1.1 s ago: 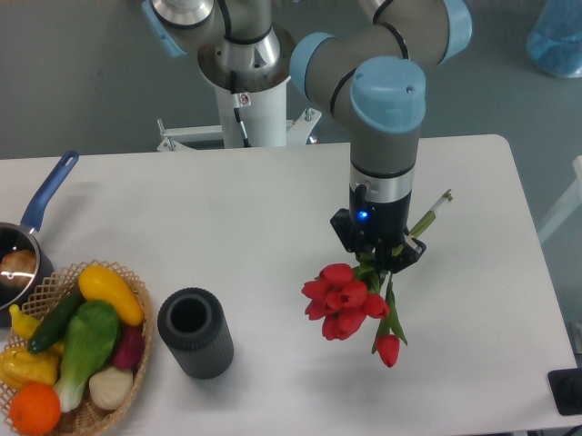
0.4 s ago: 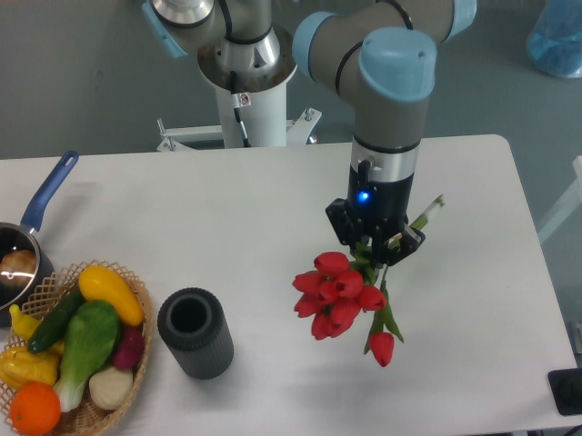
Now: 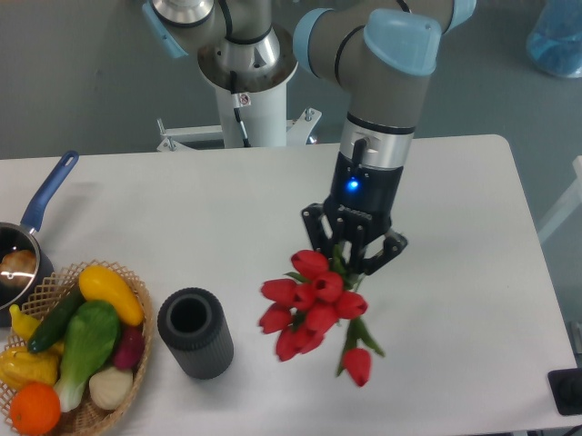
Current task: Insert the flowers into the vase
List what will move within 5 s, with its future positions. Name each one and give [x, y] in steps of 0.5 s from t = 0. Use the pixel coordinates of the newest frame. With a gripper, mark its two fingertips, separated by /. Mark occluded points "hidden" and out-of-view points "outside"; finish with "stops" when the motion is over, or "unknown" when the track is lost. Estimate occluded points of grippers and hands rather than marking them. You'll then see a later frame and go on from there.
red tulip bouquet: [323, 304] [256, 298] [207, 269] [203, 268] [200, 267] [194, 272] [186, 285] [179, 292] stops
gripper: [345, 290]/[339, 287] [270, 295]/[265, 291] [220, 274]/[215, 269] [216, 274]/[212, 269] [201, 271]/[197, 265] [197, 288]/[194, 282] [196, 292]/[192, 286] [189, 298]/[185, 292] stops

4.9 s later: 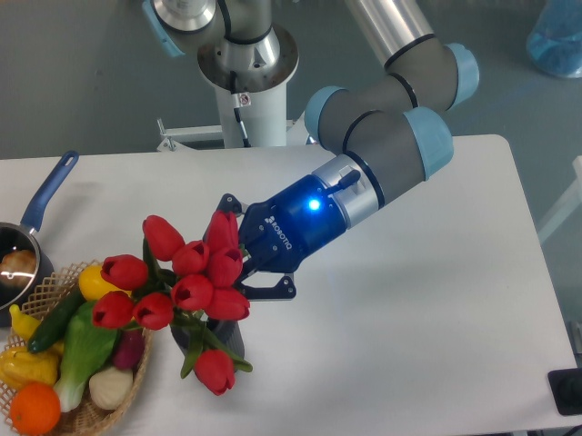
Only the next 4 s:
red tulip bouquet: [177, 292] [182, 301] [187, 310] [197, 315] [208, 319] [219, 323] [199, 311] [195, 314] [191, 316]
gripper: [189, 299]/[186, 294] [190, 300]/[186, 295] [195, 310]/[190, 303] [204, 324]/[199, 316] [210, 326]/[203, 315] [235, 335]/[205, 294] [282, 328]/[240, 281] [324, 313]/[275, 275] [380, 285]/[331, 257]

